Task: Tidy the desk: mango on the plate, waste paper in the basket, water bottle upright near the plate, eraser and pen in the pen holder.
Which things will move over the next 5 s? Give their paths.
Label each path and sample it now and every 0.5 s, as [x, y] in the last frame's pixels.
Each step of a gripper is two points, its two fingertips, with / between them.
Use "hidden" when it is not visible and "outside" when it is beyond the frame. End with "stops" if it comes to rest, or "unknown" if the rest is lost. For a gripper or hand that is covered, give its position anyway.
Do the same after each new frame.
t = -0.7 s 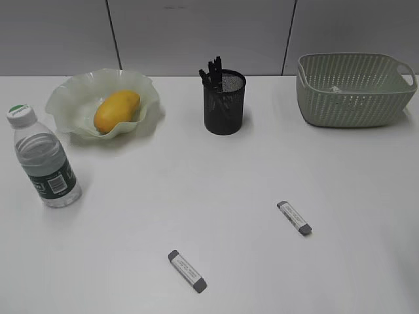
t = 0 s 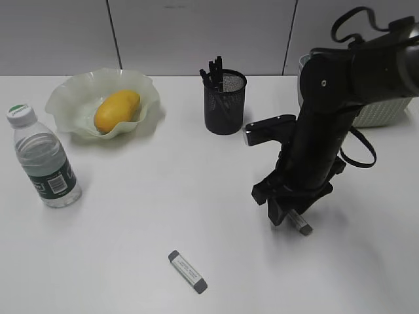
grey and white eraser: [295, 218] [288, 207] hidden hidden hidden hidden hidden hidden hidden hidden hidden
robot's left gripper: outside outside outside outside outside outside outside outside [149, 195]/[147, 223] [183, 229]/[173, 254] [186, 255]/[177, 275]
robot's right gripper: [276, 216]/[298, 208] [286, 212]/[294, 208] [231, 40]/[240, 37] [215, 54]/[235, 49] [266, 112]/[292, 102] outside outside stops

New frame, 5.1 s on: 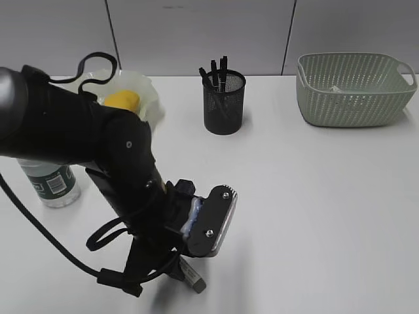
grey and white eraser: [187, 271] [193, 261] [201, 98] [177, 57] [190, 48] [235, 54] [227, 96] stops
robot's left gripper: [187, 255]/[178, 275] [193, 266]/[189, 276] [194, 73]/[201, 79] [177, 17]/[182, 19] [194, 41]/[199, 45] [234, 45]/[238, 50] [224, 43]/[237, 54] [223, 62]/[233, 69] [75, 46]/[93, 49] outside outside

